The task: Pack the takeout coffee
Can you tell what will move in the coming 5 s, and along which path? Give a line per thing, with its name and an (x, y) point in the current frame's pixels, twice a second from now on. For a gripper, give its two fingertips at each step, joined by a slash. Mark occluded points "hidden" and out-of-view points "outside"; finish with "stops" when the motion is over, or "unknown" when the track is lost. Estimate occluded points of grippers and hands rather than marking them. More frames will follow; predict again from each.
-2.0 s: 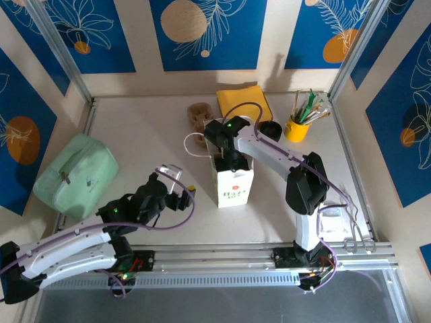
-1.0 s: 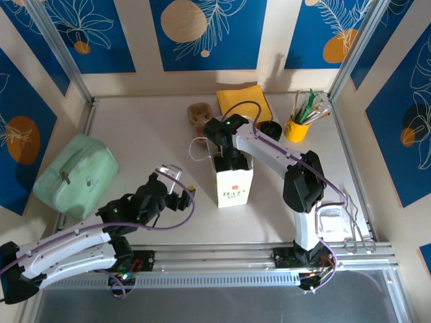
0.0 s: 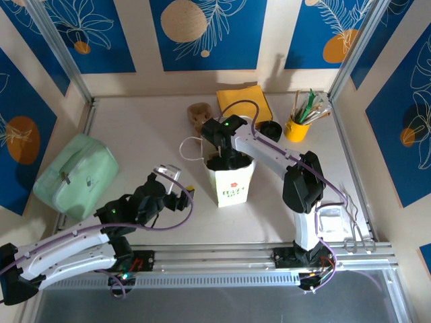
robot's right gripper: (219, 180)/(243, 174) (219, 177)/(244, 171) (219, 175)/(244, 169) (219, 172)/(243, 166) (222, 171)/(242, 166) (223, 165)/(241, 161) (222, 159)/(241, 155) (222, 150)/(242, 146) (231, 136)/(253, 132) (263, 127)/(287, 129) (293, 111)/(316, 116)

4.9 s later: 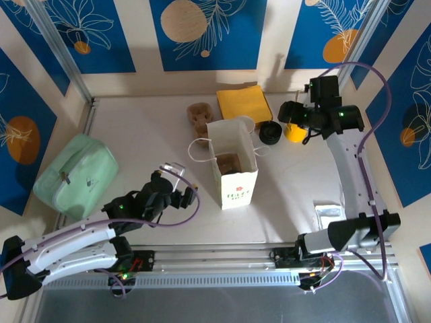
green wrapped straw: hidden hidden hidden (303, 114) (303, 115) (302, 115) (302, 108) (280, 101) (249, 128) (233, 143) (228, 150)
robot's left gripper: (170, 174)/(193, 185) (169, 170)/(192, 181) (165, 169)/(189, 179) (165, 168)/(189, 179) (164, 168)/(189, 179) (162, 168)/(187, 179) (162, 168)/(187, 180) (165, 169)/(190, 181) stops
robot's right gripper: (286, 115)/(309, 121) (299, 99)/(319, 105) (301, 97)/(317, 101) (301, 103)/(313, 106) (304, 105)/(310, 106) (306, 106)/(306, 106) (310, 92)/(311, 92) (291, 85)/(291, 85) (250, 107)/(251, 107) (236, 132)/(237, 132) (228, 132)/(231, 132)

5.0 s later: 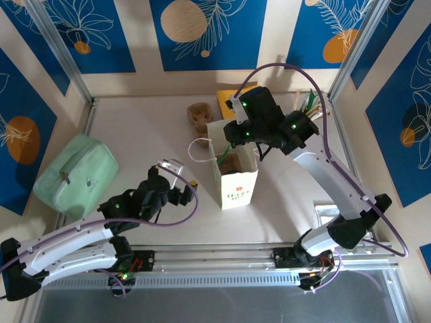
green wrapped straw: (228, 150) (235, 166) (236, 170) stops
robot's right gripper: (228, 132)/(230, 131) (236, 111)/(249, 109) (257, 92)/(269, 92) (255, 102)/(266, 103) (251, 109)/(264, 108) (248, 113)/(262, 112) (250, 114)/(262, 112) (252, 113)/(259, 113) (251, 112)/(256, 112) (252, 108)/(255, 108) (257, 96)/(258, 96)

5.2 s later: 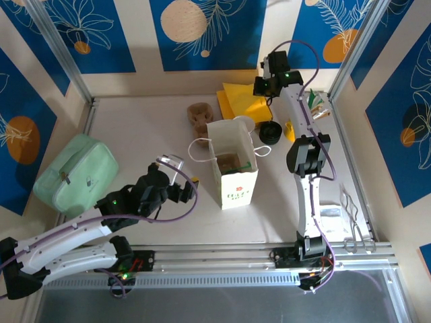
yellow napkin: (248, 101) (245, 104) (244, 105) (244, 105) (244, 105) (245, 104) (245, 103) (253, 94) (263, 77) (255, 86) (240, 120)
robot's right gripper: (259, 91)/(259, 91) (257, 92)/(260, 92) (251, 108)/(261, 109) (248, 111)/(262, 111) (251, 114)/(261, 113) (256, 113)/(260, 114) (256, 110)/(257, 110) (262, 93)/(262, 93) (278, 71)/(278, 71) (269, 76)/(270, 76) (257, 121)/(258, 121)

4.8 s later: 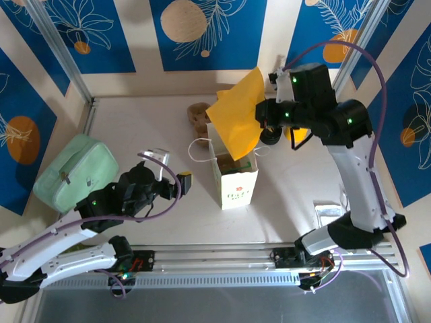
yellow napkin: (239, 114) (239, 130) (233, 149) (233, 152) (234, 157) (235, 157) (236, 161) (237, 159) stops
robot's right gripper: (258, 111)/(258, 111) (252, 128)/(253, 128) (234, 146)/(234, 146) (226, 156)/(232, 154) (224, 147)/(235, 144) (227, 144)/(239, 141) (227, 160)/(239, 157) (221, 144)/(233, 140) (251, 101)/(268, 101) (256, 96)/(269, 97) (252, 100)/(265, 101)

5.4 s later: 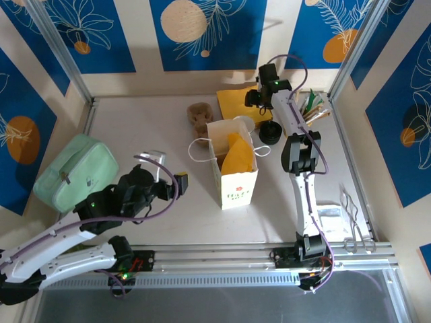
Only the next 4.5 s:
yellow napkin: (244, 106) (244, 106) (244, 106) (244, 105) (244, 105) (255, 87) (267, 64) (261, 73) (242, 117) (234, 140)
robot's right gripper: (250, 104)/(263, 105) (249, 112)/(264, 112) (251, 113)/(262, 113) (252, 113)/(258, 114) (253, 111)/(255, 112) (260, 89)/(260, 89) (277, 64)/(278, 64) (276, 76)/(276, 76) (257, 119)/(257, 119) (240, 139)/(241, 139)

